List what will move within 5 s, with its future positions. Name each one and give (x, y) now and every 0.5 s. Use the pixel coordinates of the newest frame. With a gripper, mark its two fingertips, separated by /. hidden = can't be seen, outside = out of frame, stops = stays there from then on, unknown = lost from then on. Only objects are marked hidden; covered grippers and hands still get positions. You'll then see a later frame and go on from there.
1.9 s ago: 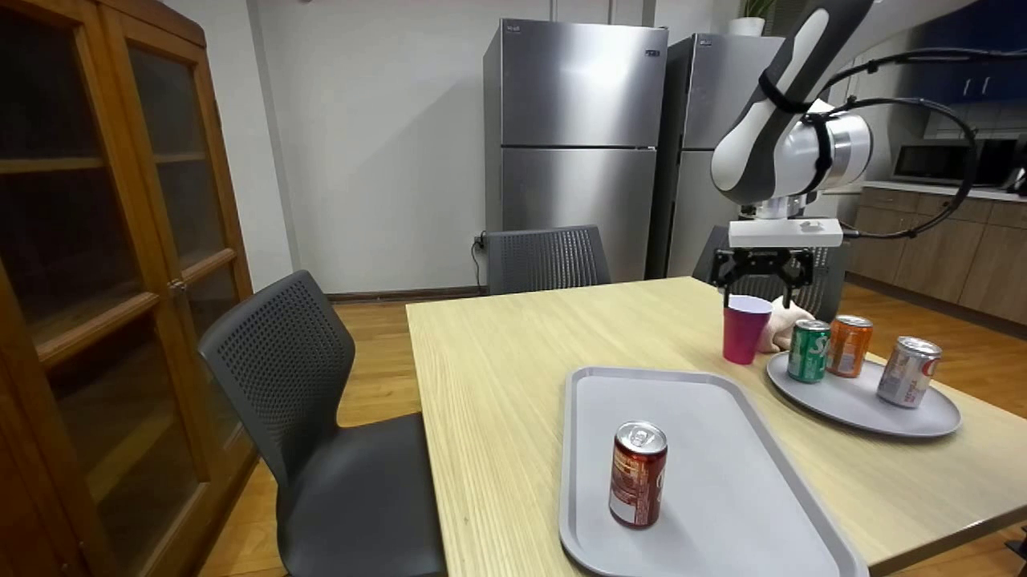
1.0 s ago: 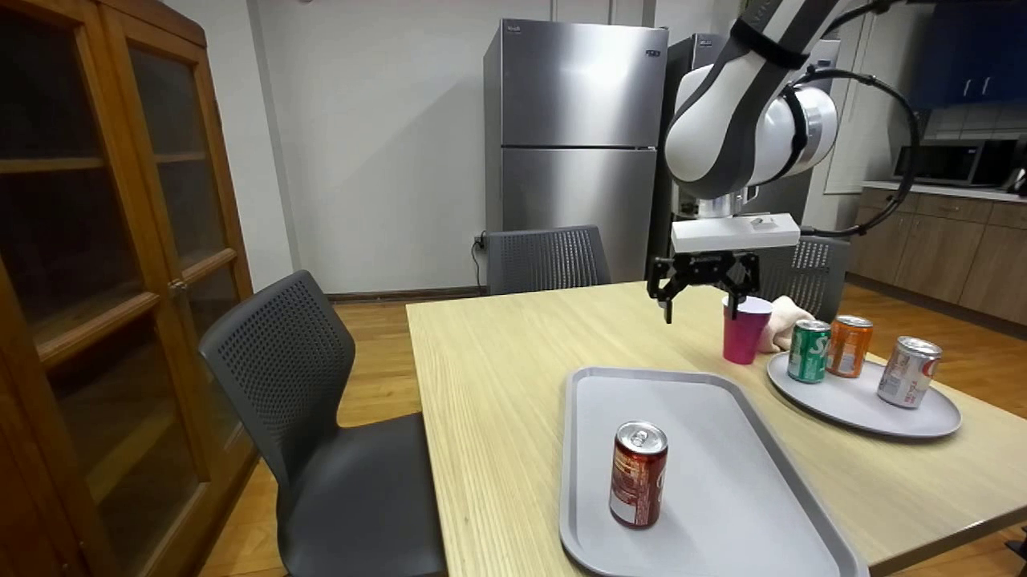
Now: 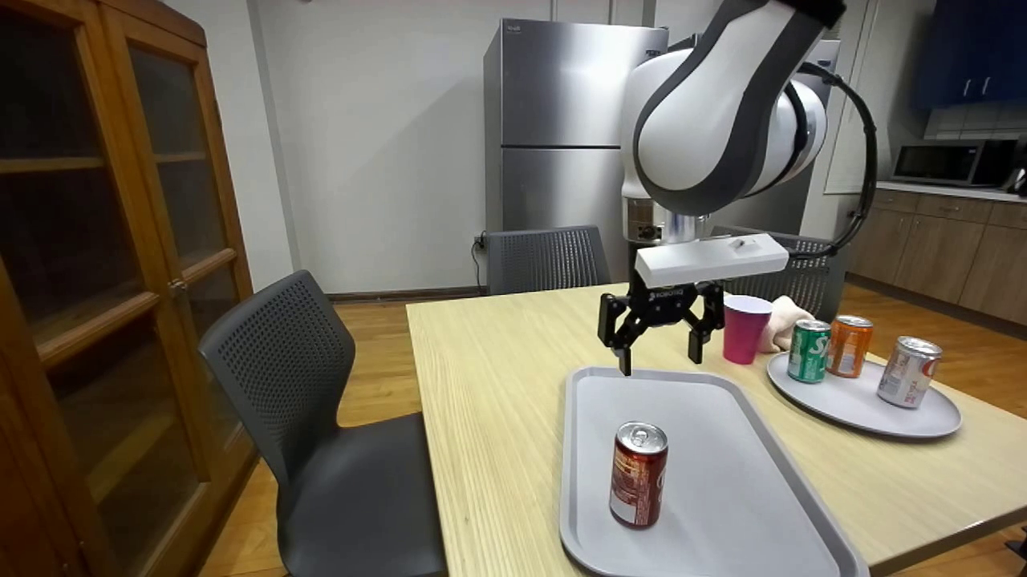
dark red soda can: (639, 474) (639, 474) (639, 474) (639, 474) (639, 474) (637, 474) (631, 468) (627, 441) (649, 394) (689, 366) (734, 350)
gripper: (691, 359)/(629, 372) (677, 383)/(614, 401) (668, 396)/(605, 417) (669, 412)/(607, 436) (670, 430)/(608, 455) (667, 438)/(607, 462) (655, 446)/(613, 462) (644, 417)/(603, 429) (668, 373)/(628, 380) (713, 350)/(673, 353) (759, 337)/(719, 337)

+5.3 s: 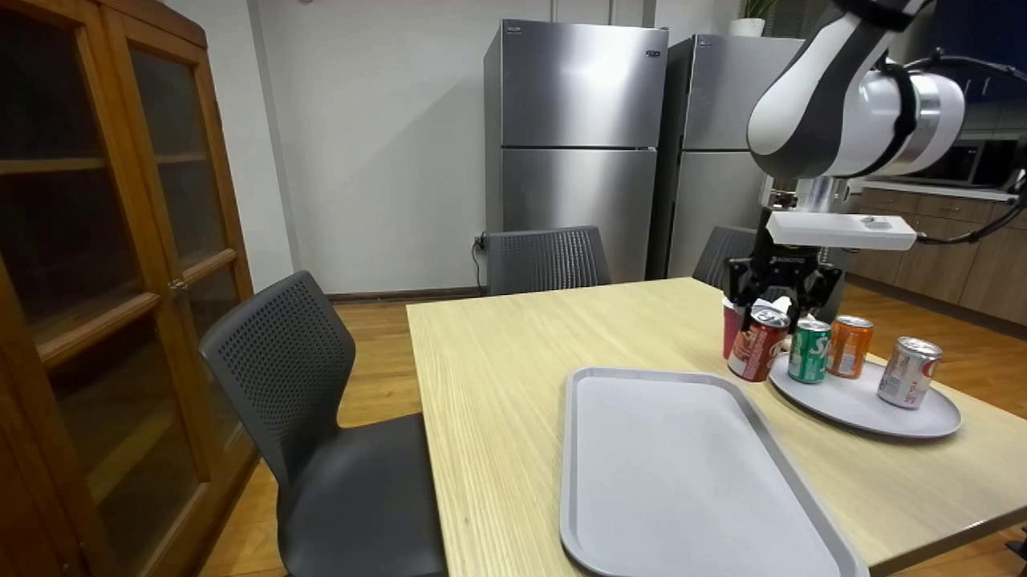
dark red soda can: (759, 343) (803, 344) (834, 350) (842, 357) (846, 363) (849, 369) stops
gripper: (785, 331)/(744, 330) (831, 331)/(788, 329) (861, 339)/(817, 336) (879, 347)/(834, 344) (877, 354)/(833, 352) (876, 357)/(832, 356) (878, 359)/(832, 357) (885, 345)/(820, 343) (864, 328)/(802, 326) (824, 316)/(763, 315) (785, 307)/(726, 309)

